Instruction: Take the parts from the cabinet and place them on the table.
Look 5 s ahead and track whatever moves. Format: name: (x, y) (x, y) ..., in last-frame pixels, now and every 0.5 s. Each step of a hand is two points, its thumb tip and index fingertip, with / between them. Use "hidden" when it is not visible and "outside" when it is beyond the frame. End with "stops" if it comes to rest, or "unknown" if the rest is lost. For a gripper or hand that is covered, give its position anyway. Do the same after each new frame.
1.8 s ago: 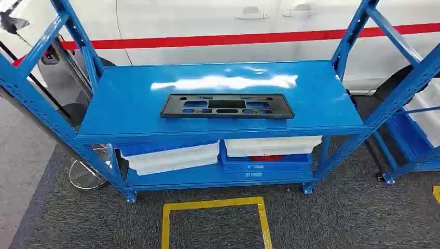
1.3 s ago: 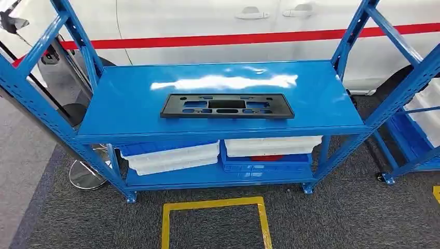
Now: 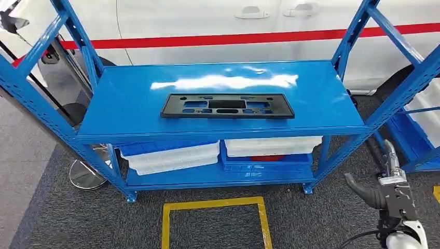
black license plate holder: (228, 106) (226, 107) (226, 108) (231, 109) (234, 111) (235, 113) (236, 117) (237, 126) (234, 131) (233, 131) (234, 126)
five-fingered robot hand: (346, 175)/(386, 141) (300, 178)/(327, 133) (259, 179)/(274, 126) (242, 168)/(243, 125) (229, 162)/(223, 123) (220, 158)/(210, 120) (214, 155)/(203, 117) (214, 152)/(204, 116) (214, 149)/(203, 115) (213, 146)/(201, 118) (213, 139)/(203, 115)

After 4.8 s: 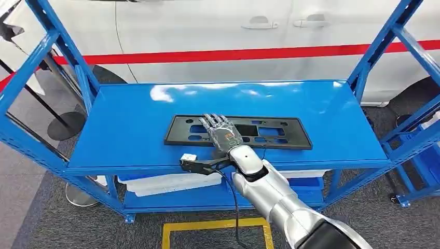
black license plate holder: (238, 132) (227, 118) (216, 104) (223, 84) (312, 78) (364, 107) (366, 144) (370, 160) (355, 167) (344, 171) (312, 175)
five-fingered robot hand: (212, 145)/(201, 120) (214, 131)/(206, 109) (215, 116)/(210, 98) (226, 98)/(229, 84) (300, 108)/(321, 101) (347, 149)/(374, 141) (352, 189)/(373, 177) (356, 204)/(375, 187) (340, 206)/(358, 191) (332, 205)/(352, 193) (308, 203)/(329, 195)

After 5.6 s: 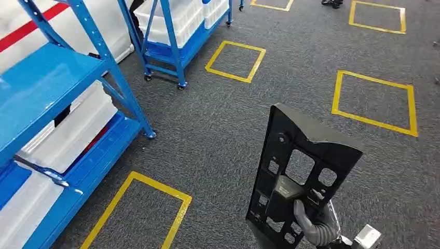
black license plate holder: (297, 177) (301, 186) (307, 185) (310, 189) (311, 193) (304, 194) (297, 186) (293, 183) (289, 182) (301, 178) (311, 174)
five-fingered robot hand: (298, 202)/(318, 193) (300, 207)/(321, 199) (305, 205)/(326, 198) (308, 211)/(329, 203) (308, 217)/(330, 207) (300, 219)/(323, 210) (292, 215)/(315, 206) (289, 210)/(313, 202) (288, 206)/(311, 198) (297, 200)/(320, 193) (304, 197)/(328, 191)

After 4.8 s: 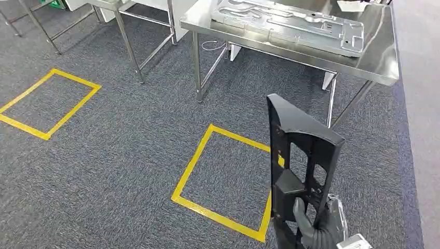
black license plate holder: (302, 179) (323, 166) (328, 163) (325, 162) (323, 153) (328, 141) (344, 123) (374, 100) (380, 100) (374, 99) (366, 102)
five-fingered robot hand: (298, 199)/(321, 193) (313, 193)/(339, 188) (318, 190)/(343, 187) (316, 187)/(341, 183) (314, 179)/(339, 175) (317, 169)/(343, 165) (329, 155)/(357, 153) (353, 141)/(384, 138) (359, 143)/(392, 139) (355, 137)/(387, 136) (354, 132)/(382, 129)

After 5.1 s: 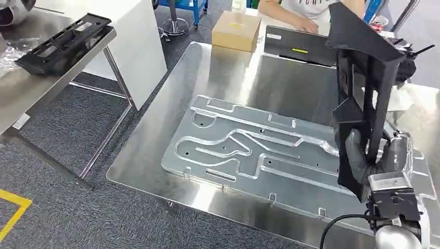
black license plate holder: (364, 103) (327, 127) (305, 146) (296, 153) (302, 156) (291, 158) (291, 158) (276, 151) (273, 137) (284, 124) (304, 113)
five-fingered robot hand: (354, 131)/(382, 128) (321, 139)/(325, 122) (296, 151)/(291, 129) (276, 158)/(271, 140) (277, 165)/(272, 139) (282, 168)/(279, 135) (291, 169)/(296, 120) (307, 181)/(331, 117) (363, 208)/(379, 140) (388, 220)/(399, 155) (393, 222)/(399, 166)

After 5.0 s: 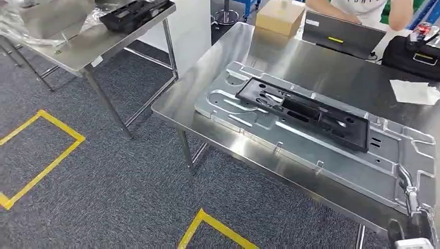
black license plate holder: (304, 113) (321, 104) (355, 103) (382, 103) (414, 115) (428, 122) hidden hidden hidden hidden hidden
five-fingered robot hand: (393, 222)/(399, 166) (331, 218)/(334, 183) (294, 222)/(295, 193) (274, 235)/(291, 216) outside outside outside outside outside outside outside

